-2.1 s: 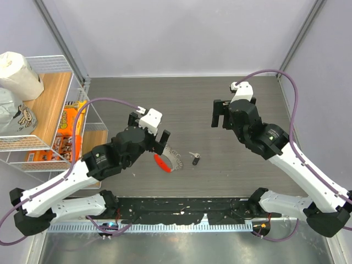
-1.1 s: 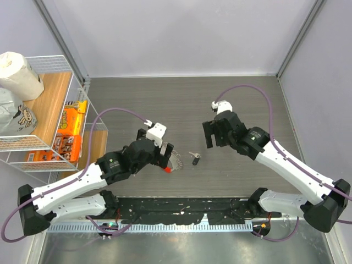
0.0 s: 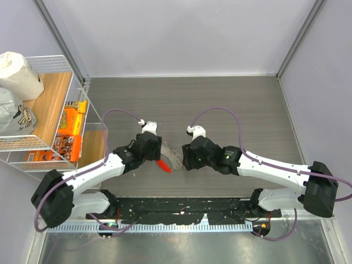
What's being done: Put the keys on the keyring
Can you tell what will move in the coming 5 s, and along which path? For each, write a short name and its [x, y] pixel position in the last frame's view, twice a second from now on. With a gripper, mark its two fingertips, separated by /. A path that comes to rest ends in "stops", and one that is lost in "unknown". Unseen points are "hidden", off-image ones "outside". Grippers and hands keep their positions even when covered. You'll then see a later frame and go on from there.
metal keyring holder with red handle: [168, 158] [168, 158] [168, 158] [168, 158] [168, 158] [169, 157] [172, 156] [179, 153] [161, 164] [157, 182] [157, 183]
robot's left gripper: [148, 150]/[158, 151] [153, 146]/[156, 147] [155, 142]/[159, 143] [154, 142]/[160, 144] [155, 144]/[158, 145] [158, 145]/[158, 145] [160, 145]/[160, 145] [167, 144]/[167, 144] [175, 146]/[175, 146] [167, 148]/[168, 150] [159, 165]/[163, 168]
robot's right gripper: [184, 163]/[194, 159] [187, 161]/[197, 157] [188, 162]/[199, 157] [187, 163]/[198, 158] [187, 163]/[198, 158] [187, 163]/[198, 158] [188, 163]/[199, 158] [191, 157]/[200, 150] [192, 155]/[199, 146] [188, 164]/[196, 152] [192, 182]/[199, 170]

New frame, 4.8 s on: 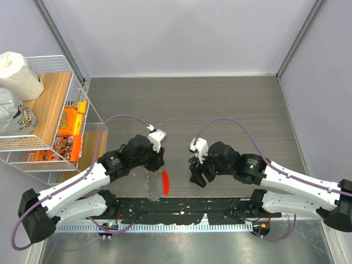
metal keyring holder with red handle: [157, 183] [157, 183] [159, 184] [169, 171] [167, 165] stops
robot's left gripper: [160, 160]/[164, 162] [161, 175]/[165, 177] [161, 178]/[165, 180] [170, 164]/[174, 166] [168, 156]/[172, 157] [164, 142]/[170, 144] [152, 145]/[159, 147] [150, 147]/[157, 149] stops
robot's right gripper: [191, 180]/[198, 168] [191, 181]/[199, 171] [191, 180]/[199, 170] [192, 180]/[200, 170] [186, 184]/[194, 174] [174, 185]/[182, 178] [167, 181]/[173, 177] stops

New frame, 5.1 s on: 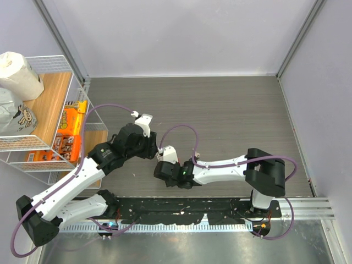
metal keyring holder with red handle: [167, 164] [167, 164] [167, 164] [171, 171] [179, 195] [178, 192] [173, 191] [173, 192] [170, 188] [169, 183] [170, 183]
robot's left gripper: [149, 147]/[157, 149] [149, 147]/[157, 149] [149, 147]/[157, 149] [153, 148]/[160, 151] [160, 155]/[165, 161] [164, 166]/[165, 174] [166, 172]/[166, 180] [169, 173]/[168, 181] [169, 176]/[169, 179] [169, 178]/[169, 178] [169, 175]/[169, 175]
robot's right gripper: [168, 179]/[173, 177] [170, 179]/[175, 177] [173, 178]/[173, 178] [178, 178]/[178, 178] [179, 184]/[179, 184] [178, 189]/[178, 189] [175, 185]/[175, 184] [171, 181]/[171, 181] [170, 179]/[170, 179] [170, 179]/[170, 179] [170, 178]/[171, 176]

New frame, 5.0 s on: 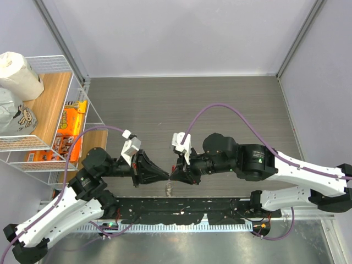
metal keyring holder with red handle: [170, 183] [172, 189] [170, 178] [170, 179] [168, 180] [167, 180] [178, 185] [194, 181] [209, 181] [212, 180] [215, 179]
robot's left gripper: [169, 175]/[169, 175] [169, 172]/[169, 172] [169, 172]/[169, 172] [168, 171]/[168, 171] [167, 171]/[167, 171] [167, 171]/[167, 171] [167, 166]/[167, 172] [180, 157]/[182, 162] [192, 150]/[197, 152] [194, 153]/[200, 153] [189, 153]/[193, 156]
robot's right gripper: [171, 178]/[171, 176] [172, 178]/[173, 173] [173, 177]/[174, 170] [171, 176]/[172, 170] [170, 176]/[171, 171] [168, 174]/[169, 174] [178, 176]/[178, 175] [197, 175]/[197, 175] [212, 173]/[212, 172] [217, 171]/[217, 171] [218, 171]/[218, 171]

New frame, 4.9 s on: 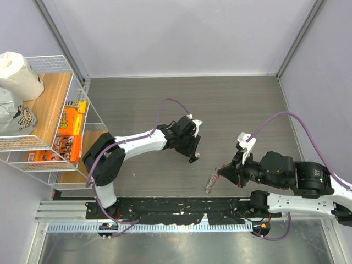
metal keyring holder with red handle: [214, 179] [219, 180] [222, 179] [222, 180] [223, 182] [225, 182] [224, 182] [223, 182] [224, 181] [220, 181] [221, 180]
key with black tag: [194, 157] hidden hidden hidden hidden hidden [194, 157] [194, 157] [194, 157] [202, 158] [206, 158]
robot's left gripper: [189, 153]/[194, 156] [193, 152]/[195, 158] [198, 156]/[197, 163] [200, 156]/[199, 163] [203, 153]/[202, 159] [200, 155]/[198, 161] [200, 154]/[199, 159] [199, 158]/[199, 159] [196, 158]/[196, 158] [198, 145]/[198, 145] [201, 148]/[201, 151]
robot's right gripper: [218, 171]/[218, 171] [221, 172]/[222, 172] [225, 172]/[226, 172] [229, 173]/[229, 173] [230, 174]/[230, 174] [230, 174]/[230, 173] [230, 174]/[230, 173] [230, 174]/[230, 174] [230, 174]/[230, 173] [224, 173]/[224, 173] [224, 170]/[224, 170]

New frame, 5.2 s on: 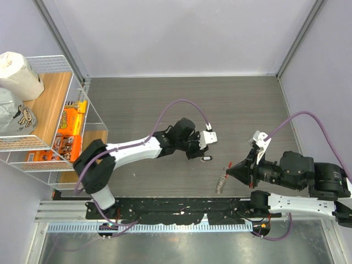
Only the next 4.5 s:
metal keyring holder with red handle: [223, 179] [224, 182] [222, 184] [223, 184] [224, 184] [218, 184] [212, 184] [205, 181] [200, 176] [196, 172]
key with black tag: [206, 158] [206, 158] [206, 158] [207, 158] [207, 159] [201, 160] [198, 158] [193, 157] [192, 159] [191, 159]
robot's left gripper: [203, 151]/[204, 154] [201, 152]/[202, 157] [202, 154]/[203, 158] [202, 156]/[202, 159] [202, 158]/[202, 158] [200, 152]/[200, 152] [196, 152]/[196, 152] [192, 155]/[192, 155] stops
robot's right gripper: [226, 171]/[226, 170] [228, 172]/[229, 171] [228, 173]/[229, 172] [228, 173]/[229, 172] [228, 173]/[228, 173] [226, 173]/[226, 173] [217, 172]/[218, 172] [209, 169]/[209, 169] [205, 162]/[206, 162] [200, 159]/[200, 158]

